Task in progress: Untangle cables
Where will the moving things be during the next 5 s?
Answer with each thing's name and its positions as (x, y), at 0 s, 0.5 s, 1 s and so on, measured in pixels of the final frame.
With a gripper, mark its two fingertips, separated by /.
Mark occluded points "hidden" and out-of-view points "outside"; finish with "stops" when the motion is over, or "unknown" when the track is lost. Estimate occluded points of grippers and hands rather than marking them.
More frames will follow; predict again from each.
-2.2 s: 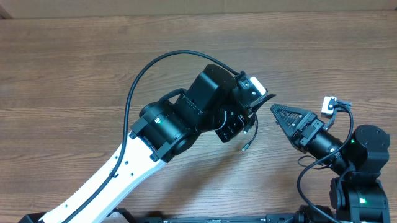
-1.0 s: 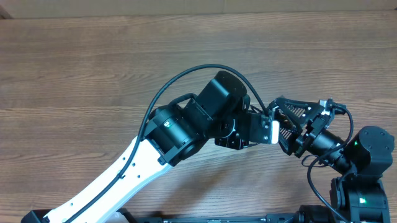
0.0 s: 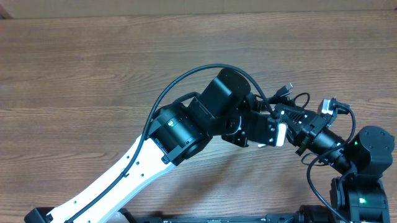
black cable bundle: (280, 110) (290, 104) (291, 101) (290, 98) (291, 95) (293, 92) (295, 88) (297, 86) (298, 84) (299, 83) (301, 80)
robot's left gripper: (268, 108)/(266, 126) (242, 100)/(264, 133) (227, 110)/(261, 126) (231, 114)/(266, 124) (238, 112)/(274, 120) (233, 108)/(269, 111) (235, 90)/(271, 89) (241, 88)/(276, 87) (243, 84)/(278, 83) (243, 79)/(278, 78) (243, 71)/(279, 69)
robot's right gripper: (275, 109)/(275, 110) (287, 100)/(286, 101) (289, 98)/(289, 98) (290, 95)/(290, 95) (294, 89)/(293, 89) (296, 86)/(296, 87) (302, 82)/(302, 82) stops

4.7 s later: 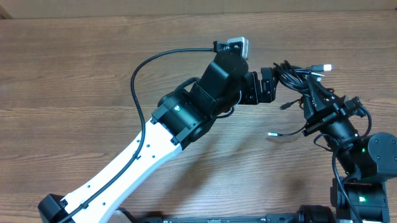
black cable bundle: (300, 82) (302, 79) (306, 78) (308, 77) (304, 81) (298, 82) (300, 83) (283, 94) (279, 98) stops
robot's left gripper: (242, 76)/(277, 75) (246, 66)/(282, 64) (258, 73)/(292, 75) (267, 64)/(303, 69) (252, 80)/(287, 84) (249, 89)/(282, 97) (224, 83)/(260, 92) (231, 87)/(262, 100) (243, 95)/(267, 114) (251, 97)/(265, 109) (255, 93)/(268, 103)
robot's right gripper: (303, 82)/(303, 82) (302, 82)/(301, 83) (303, 83)/(303, 83) (305, 82)/(305, 82) (302, 83)/(302, 83) (300, 84)/(300, 84) (294, 88)/(294, 88) (275, 106)/(275, 106) (272, 111)/(272, 111) (271, 113)/(271, 113) (269, 116)/(269, 116)

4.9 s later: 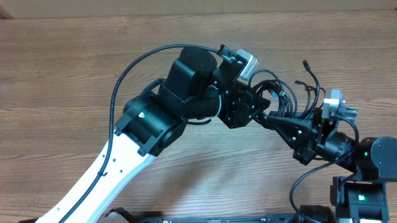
black cable bundle: (279, 98) (279, 103) (279, 104) (279, 105) (280, 107) (282, 103) (264, 95) (254, 116) (261, 129) (263, 125) (262, 117)
robot's left gripper: (255, 93)/(268, 103) (245, 91)/(259, 98) (247, 90)/(262, 96) (257, 97)/(259, 99) (258, 97)/(259, 98) (260, 92)/(260, 92) (245, 87)/(245, 87) (236, 104)/(236, 105) (255, 112)/(255, 112) (260, 104)/(260, 104) (258, 98)/(258, 98)
robot's right gripper: (269, 115)/(269, 115) (268, 118)/(268, 118) (268, 121)/(268, 121) (267, 123)/(267, 123) (267, 126)/(268, 120) (263, 144)/(271, 107) (263, 142)/(271, 106) (272, 113)/(290, 85) (280, 97)/(302, 80) (271, 108)/(290, 88) (270, 110)/(289, 89)

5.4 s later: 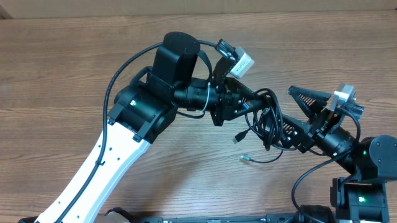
black cable bundle: (266, 121) (267, 122) (265, 120) (265, 118) (267, 113) (269, 109) (271, 109) (276, 114) (270, 112) (262, 104) (255, 96)
robot's left gripper: (264, 104)/(264, 104) (266, 106)/(266, 106) (264, 104)/(264, 104) (264, 102)/(264, 103) (263, 98)/(263, 99) (261, 97)/(261, 97) (262, 100)/(262, 100) (263, 101)/(263, 101) (259, 102)/(259, 102) (249, 88)/(249, 88) (239, 77)/(239, 77)
robot's right gripper: (270, 110)/(289, 88) (269, 107)/(288, 87) (267, 104)/(284, 85) (268, 101)/(286, 84) (270, 96)/(291, 81) (274, 91)/(296, 79) (281, 86)/(305, 85) (281, 86)/(304, 86) (272, 92)/(292, 76) (264, 106)/(280, 85) (260, 112)/(275, 96)

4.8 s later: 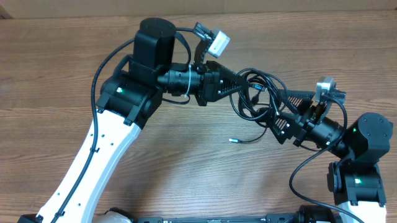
black cable bundle: (257, 97) (251, 95) (255, 100) (266, 111) (270, 119) (270, 120) (273, 117) (275, 116) (273, 114) (272, 112) (270, 111)
robot's left gripper: (246, 83)/(246, 83) (237, 76)/(237, 76) (245, 87)/(245, 88) (258, 93)/(259, 94) (262, 101)/(262, 101) (261, 102)/(261, 102) (263, 101)/(263, 101) (267, 108)/(267, 108) (268, 107)/(268, 107) (268, 110)/(268, 110) (268, 110)/(268, 110)
robot's right gripper: (261, 110)/(276, 93) (262, 108)/(278, 93) (273, 89)/(297, 74) (263, 107)/(280, 85) (262, 111)/(278, 86) (265, 103)/(284, 81) (266, 99)/(285, 79) (265, 93)/(284, 77) (266, 94)/(281, 83) (268, 93)/(282, 86) (271, 94)/(280, 91)

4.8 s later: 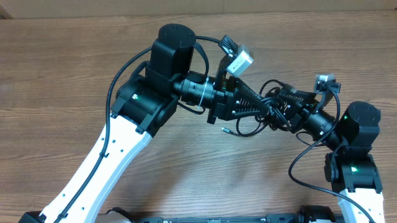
black cable bundle: (271, 111) (269, 111) (266, 112) (265, 115) (259, 117) (250, 108) (252, 103) (261, 115) (270, 126) (272, 131) (265, 120)
robot's left gripper: (268, 110)/(268, 110) (268, 110)/(268, 110) (268, 107)/(268, 107) (264, 109)/(264, 109) (261, 105)/(261, 105) (242, 89)/(242, 89) (252, 91)/(252, 91) (261, 101)/(261, 101) (269, 110)/(269, 110) (273, 116)/(273, 116) (264, 105)/(264, 105)
robot's right gripper: (270, 94)/(281, 90) (270, 97)/(280, 94) (271, 100)/(277, 99) (264, 98)/(281, 95) (264, 102)/(281, 91) (273, 100)/(290, 89) (268, 111)/(282, 96) (265, 123)/(276, 99) (267, 112)/(281, 93) (271, 96)/(288, 85) (269, 98)/(285, 87)

